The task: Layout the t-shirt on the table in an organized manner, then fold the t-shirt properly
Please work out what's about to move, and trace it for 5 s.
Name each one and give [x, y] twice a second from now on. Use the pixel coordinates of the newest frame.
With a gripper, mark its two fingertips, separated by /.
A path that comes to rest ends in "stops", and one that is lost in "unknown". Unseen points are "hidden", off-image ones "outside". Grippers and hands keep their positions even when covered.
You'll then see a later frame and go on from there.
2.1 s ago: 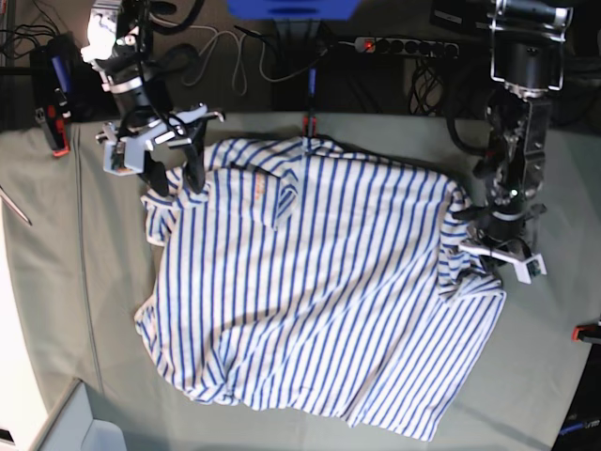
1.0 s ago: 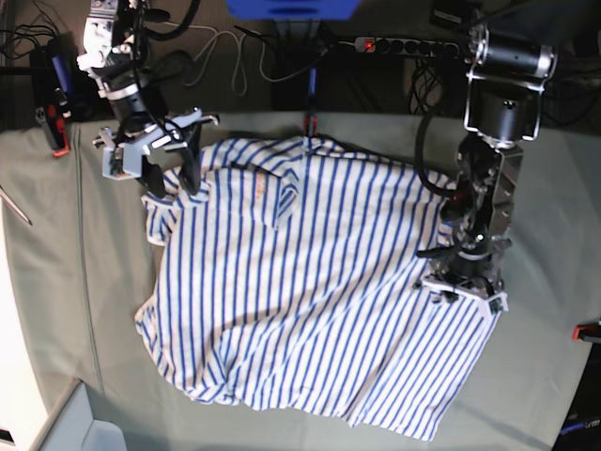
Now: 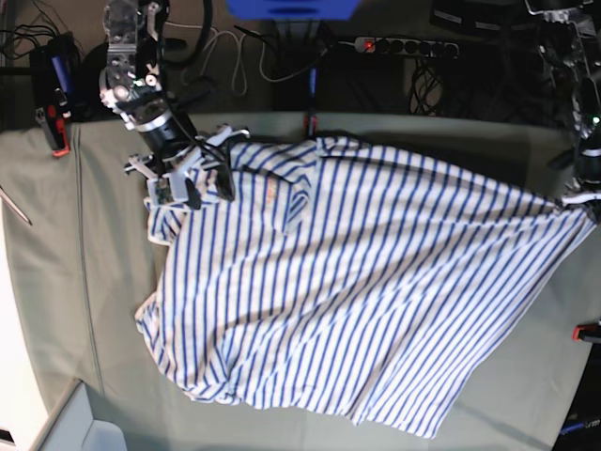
blue-and-white striped t-shirt: [342, 274] [343, 270] [344, 269] [342, 278] [333, 308] [300, 353] [230, 408] [236, 410] [301, 354] [309, 305] [309, 290]
robot's left gripper: [599, 214]/[597, 215] [594, 198]/[592, 200] [595, 199]/[593, 201] [596, 201]/[594, 203] [581, 259]/[579, 261] outside outside outside [542, 283]/[540, 284] [580, 220]/[578, 221] [580, 181]/[578, 182]
robot's right gripper: [229, 196]/[200, 203] [257, 205]/[230, 217] [244, 186]/[232, 191] [174, 216]/[170, 217] [131, 235]/[127, 235] [122, 446]/[119, 447] outside outside [121, 276]/[118, 277] [122, 181]/[119, 182] [115, 144]/[112, 145]

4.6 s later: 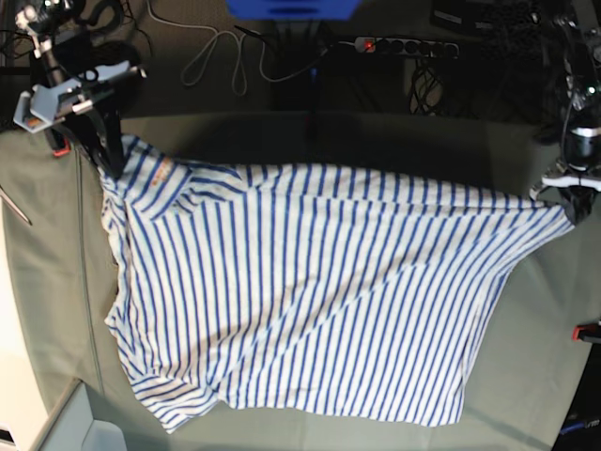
robot's left gripper: [579, 216]/[577, 217] [577, 174]/[575, 175] [565, 221]/[564, 223] [534, 307]/[532, 308] [531, 302]/[521, 310] [544, 256]/[505, 284] [529, 220]/[493, 248] [510, 239]/[497, 248] [517, 229]/[515, 230] [553, 265]/[551, 266] [556, 265]/[554, 267]
robot's right gripper: [118, 168]/[115, 169] [116, 138]/[113, 139] [121, 179]/[118, 179] [125, 264]/[123, 264] [150, 253]/[140, 253] [128, 245]/[106, 245] [133, 206]/[112, 206] [131, 191]/[111, 189] [136, 193]/[132, 193] [107, 225]/[104, 225] [89, 225]/[85, 226]

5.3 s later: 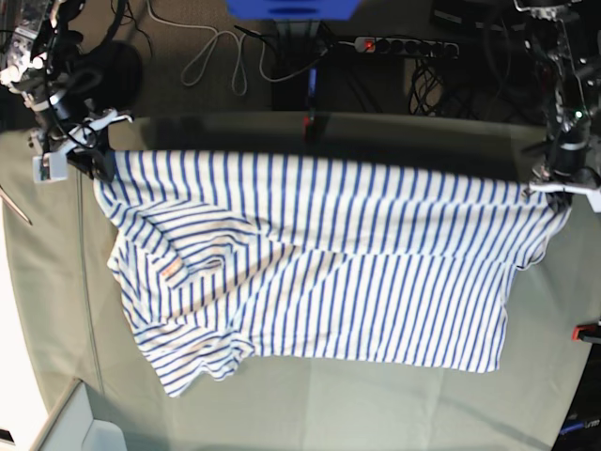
blue-and-white striped t-shirt: [315, 261] [311, 233] stops
robot's left gripper: [560, 207]/[559, 208] [545, 154]/[544, 156] [547, 154]/[529, 166] [599, 222]/[573, 243] [596, 236]/[570, 257] [575, 268]/[550, 290] [515, 290]/[490, 311] [518, 295]/[488, 307] [522, 282]/[491, 294] [518, 275]/[499, 282] [504, 288]/[502, 289]
robot's right gripper: [110, 178]/[107, 179] [118, 133]/[115, 133] [123, 134]/[105, 134] [88, 158]/[69, 154] [110, 290]/[88, 288] [138, 302]/[119, 299] [156, 285]/[137, 284] [154, 280]/[135, 278] [154, 276]/[134, 275] [148, 271]/[137, 270] [137, 261]/[134, 261]

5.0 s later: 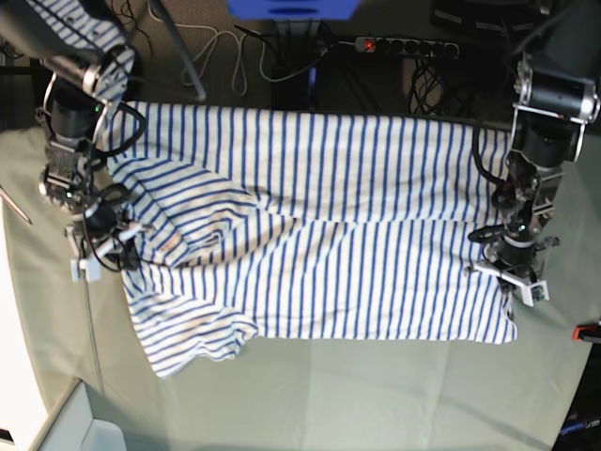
blue-and-white striped t-shirt: [311, 228] [311, 217] [309, 203] [309, 203] [309, 203] [309, 203] [309, 203] [309, 203] [309, 203] [312, 214] [317, 228]
robot's left gripper: [504, 288]/[502, 289] [521, 265]/[519, 266] [522, 240]/[520, 241] [539, 236]/[510, 251] [537, 284]/[510, 302] [524, 275]/[495, 290] [518, 280]/[516, 280] [516, 297]/[514, 298] [515, 297]/[514, 298] [517, 319]/[516, 319] [517, 368]/[516, 368]
robot's right gripper: [137, 261]/[134, 261] [127, 256]/[124, 256] [119, 217]/[116, 217] [117, 209]/[96, 209] [112, 251]/[88, 252] [111, 285]/[87, 284] [144, 297]/[122, 297] [141, 296]/[120, 293] [160, 280]/[147, 282] [126, 311]/[124, 311] [116, 366]/[114, 366]

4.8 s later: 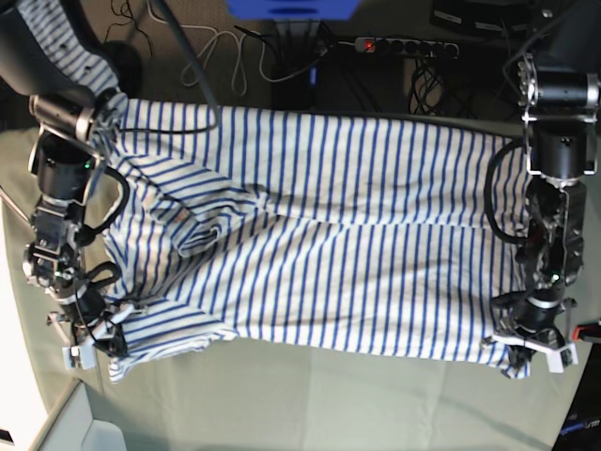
blue-and-white striped t-shirt: [317, 234] [316, 218] [314, 202] [311, 188] [307, 183] [306, 178] [306, 177] [306, 177] [306, 177] [277, 176] [254, 175]
robot's left gripper: [518, 360]/[516, 361] [515, 344]/[514, 345] [537, 283]/[535, 284] [540, 252]/[539, 252] [542, 226]/[541, 227] [551, 211]/[549, 211] [553, 186]/[531, 198] [547, 178]/[517, 196] [532, 188]/[528, 191] [423, 217]/[417, 217] [283, 185]/[277, 182]
robot's right gripper: [122, 351]/[120, 351] [114, 320]/[112, 320] [121, 257]/[119, 257] [112, 195]/[110, 195] [115, 167]/[112, 167] [130, 138]/[127, 138] [133, 135]/[130, 136] [133, 135]/[130, 136] [133, 135]/[130, 136] [130, 140]/[127, 141] [130, 140]/[127, 141]

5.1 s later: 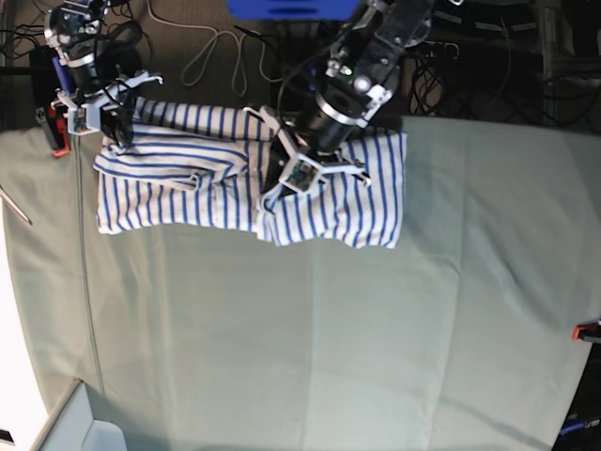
blue-and-white striped t-shirt: [251, 175] [251, 174] [251, 174] [251, 174] [254, 174] [271, 178] [299, 182] [318, 189] [326, 192] [330, 191] [333, 190]
robot's left gripper: [276, 191]/[271, 187] [270, 163]/[244, 140] [294, 204]/[262, 182] [429, 226]/[396, 220] [462, 225]/[430, 222] [548, 225]/[518, 230] [596, 216]/[567, 225] [597, 204]/[568, 211] outside/[589, 184] outside/[586, 182] outside/[588, 191]
robot's right gripper: [130, 140]/[127, 141] [127, 139]/[119, 141] [116, 166]/[89, 169] [135, 160]/[109, 163] [152, 163]/[146, 164] [161, 202]/[154, 204] [258, 166]/[253, 171] [348, 198]/[344, 204] [384, 201]/[381, 208] [397, 196]/[394, 203] [416, 196]/[404, 230]

